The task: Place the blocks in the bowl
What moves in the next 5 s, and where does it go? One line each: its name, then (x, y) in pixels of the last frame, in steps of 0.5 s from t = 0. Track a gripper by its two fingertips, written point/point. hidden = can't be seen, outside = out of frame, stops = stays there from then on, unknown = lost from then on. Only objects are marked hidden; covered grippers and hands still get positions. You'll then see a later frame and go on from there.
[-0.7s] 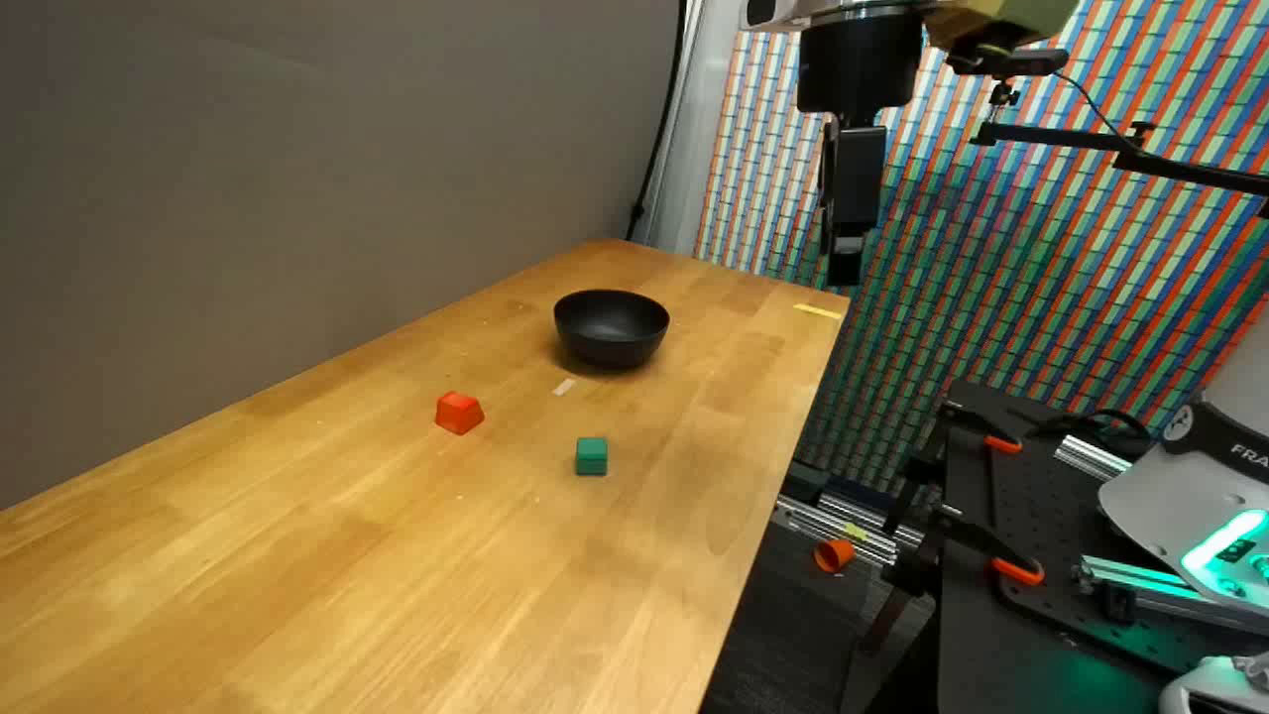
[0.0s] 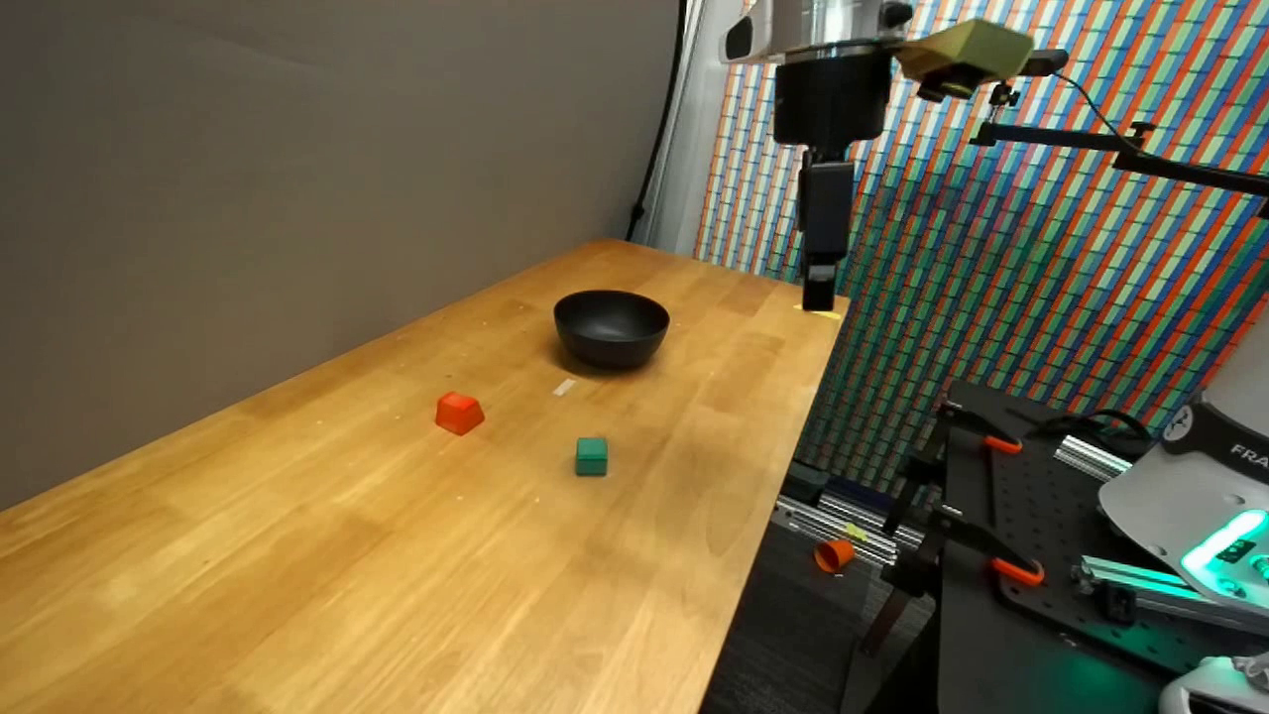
green block: (591, 456) (591, 456) (591, 456) (591, 456) (592, 455) (607, 417) (616, 346) (619, 303) (606, 324) (601, 335) (601, 335)
gripper: (811, 274)/(817, 306) (723, 365)/(713, 403) (656, 406)/(648, 449) (609, 425)/(602, 467) (587, 437)/(581, 470) (615, 416)/(607, 432) (616, 329)/(605, 344) (627, 283)/(616, 299) (613, 304)/(589, 331) (555, 379)/(530, 404) (534, 423)/(511, 450)

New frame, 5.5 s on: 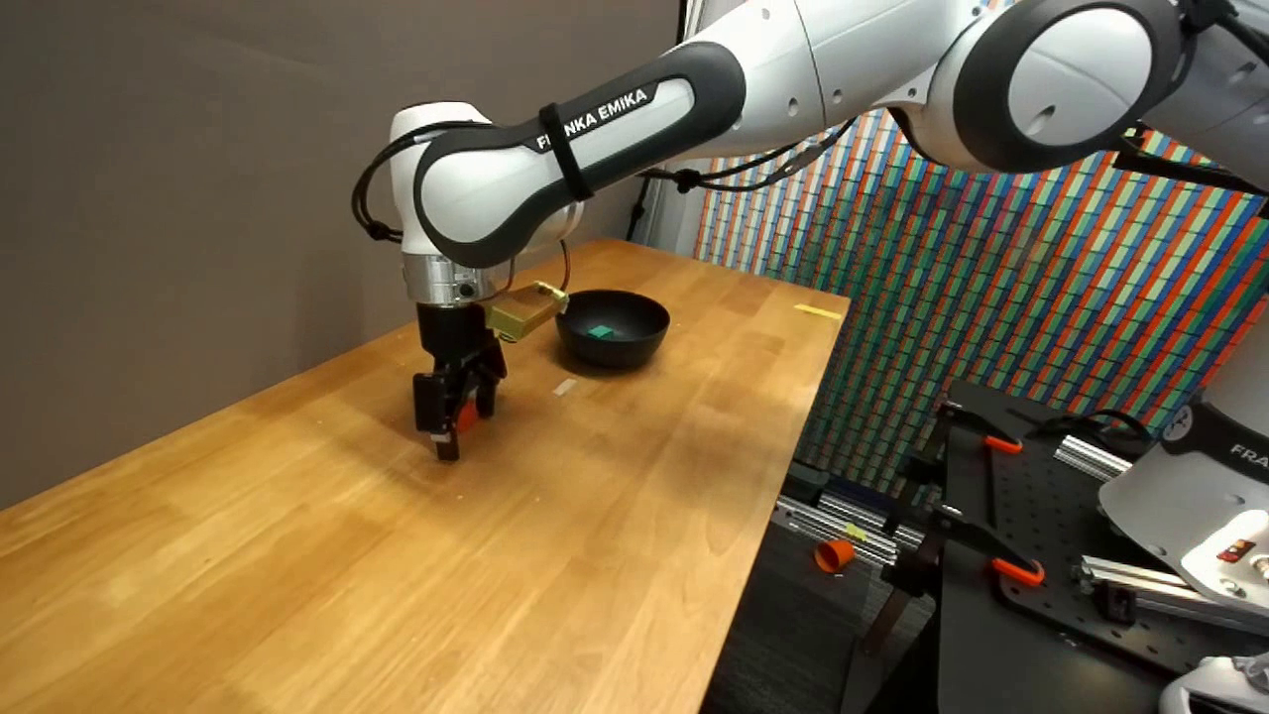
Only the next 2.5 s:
red block: (458, 413) (454, 413) (484, 368) (521, 319) (577, 293) (625, 331)
gripper: (487, 422)/(453, 457) (464, 407)/(440, 437) (482, 387)/(467, 409) (528, 304)/(512, 325) (583, 272)/(565, 292) (604, 273)/(563, 309)

